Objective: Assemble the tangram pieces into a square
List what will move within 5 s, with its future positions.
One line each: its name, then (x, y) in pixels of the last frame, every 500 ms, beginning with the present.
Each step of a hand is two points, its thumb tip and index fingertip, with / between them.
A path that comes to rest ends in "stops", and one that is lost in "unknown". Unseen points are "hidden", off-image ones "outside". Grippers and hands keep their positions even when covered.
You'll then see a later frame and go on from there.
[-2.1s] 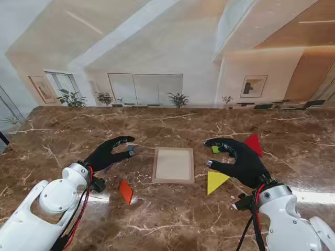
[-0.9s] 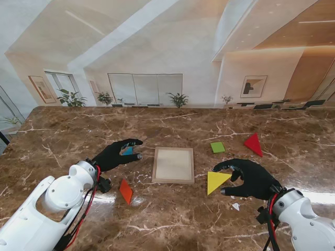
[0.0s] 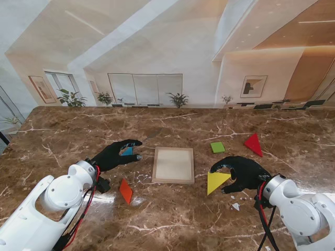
left robot hand: (141, 157)/(142, 143) (141, 158)/(141, 145) (139, 159)/(139, 146) (139, 159)/(139, 147) (138, 160)/(139, 148) (138, 161)/(138, 149) (138, 162)/(138, 150) stops
right robot hand: (221, 191)/(210, 172) (219, 189)/(205, 170) (219, 186)/(204, 170) (219, 185)/(203, 171) (219, 185)/(203, 172) (220, 185)/(204, 172) (221, 185)/(205, 173) (221, 185)/(207, 174) (221, 186)/(207, 174) (222, 186)/(208, 174) (222, 188)/(211, 175)

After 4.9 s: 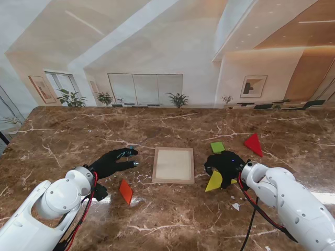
large yellow triangle: (219, 180) (220, 181) (220, 180) (221, 179) (220, 174) (218, 161) (214, 145) (196, 140) (185, 145) (178, 154) (171, 162)
left robot hand: (138, 164)/(138, 153) (138, 164)/(138, 154) (138, 164)/(138, 154) (137, 163)/(137, 153) (136, 163)/(136, 153) (135, 161)/(135, 150) (133, 159)/(133, 148) (132, 157)/(132, 146) (136, 153)/(137, 143) stops
right robot hand: (222, 188)/(210, 175) (222, 187)/(213, 174) (222, 184)/(216, 175) (222, 185)/(216, 175) (220, 179)/(215, 169) (218, 167)/(212, 156) (213, 152)/(206, 140) (196, 146)/(187, 134) (185, 153)/(176, 141) (178, 161)/(169, 149) (171, 170)/(162, 158)

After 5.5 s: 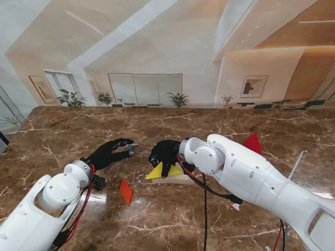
large yellow triangle: (164, 171) (163, 172) (163, 171) (164, 171) (166, 171) (168, 172) (171, 173) (173, 174) stops
right robot hand: (164, 178)/(155, 166) (164, 178)/(155, 167) (163, 177)/(156, 166) (163, 178)/(156, 165) (165, 177)/(158, 165) (167, 178)/(161, 166) (170, 178)/(164, 166) stops

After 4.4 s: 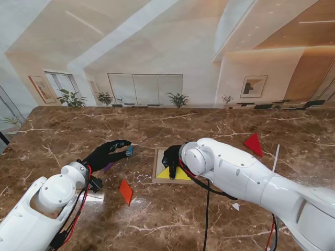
right robot hand: (172, 178)/(166, 167) (172, 178)/(166, 166) (171, 176)/(165, 165) (171, 174)/(165, 164) (171, 173)/(166, 164) (170, 172)/(166, 163) (170, 170)/(166, 163) (170, 169)/(166, 162) stops

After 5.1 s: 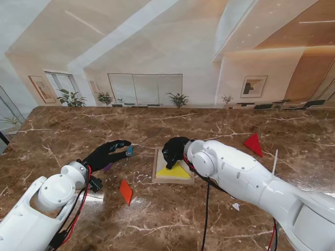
right robot hand: (168, 168)/(166, 161) (166, 169)/(165, 162) (164, 170)/(163, 162) (161, 170)/(160, 165) (161, 173)/(160, 167) (161, 174)/(160, 167) (161, 174)/(160, 167) (161, 173)/(160, 167) (167, 167)/(165, 158) (172, 168)/(168, 159) (175, 169)/(170, 160)

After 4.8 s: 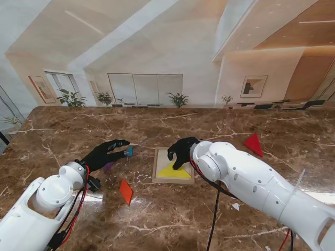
left robot hand: (128, 153)/(129, 143) (128, 153)/(129, 143) (128, 153)/(129, 143) (128, 153)/(129, 144) (128, 153)/(129, 144) (128, 154)/(129, 145) (128, 154)/(130, 145) (129, 154)/(130, 145) (129, 155)/(131, 147) (132, 157)/(133, 148) (134, 156)/(135, 149)
right robot hand: (174, 169)/(170, 159) (175, 170)/(170, 161) (174, 170)/(169, 162) (174, 172)/(169, 164) (173, 173)/(170, 165) (171, 169)/(167, 163) (167, 159)/(164, 150) (175, 147)/(174, 139) (189, 139)/(189, 131) (211, 141)/(208, 132) (224, 141)/(219, 130)

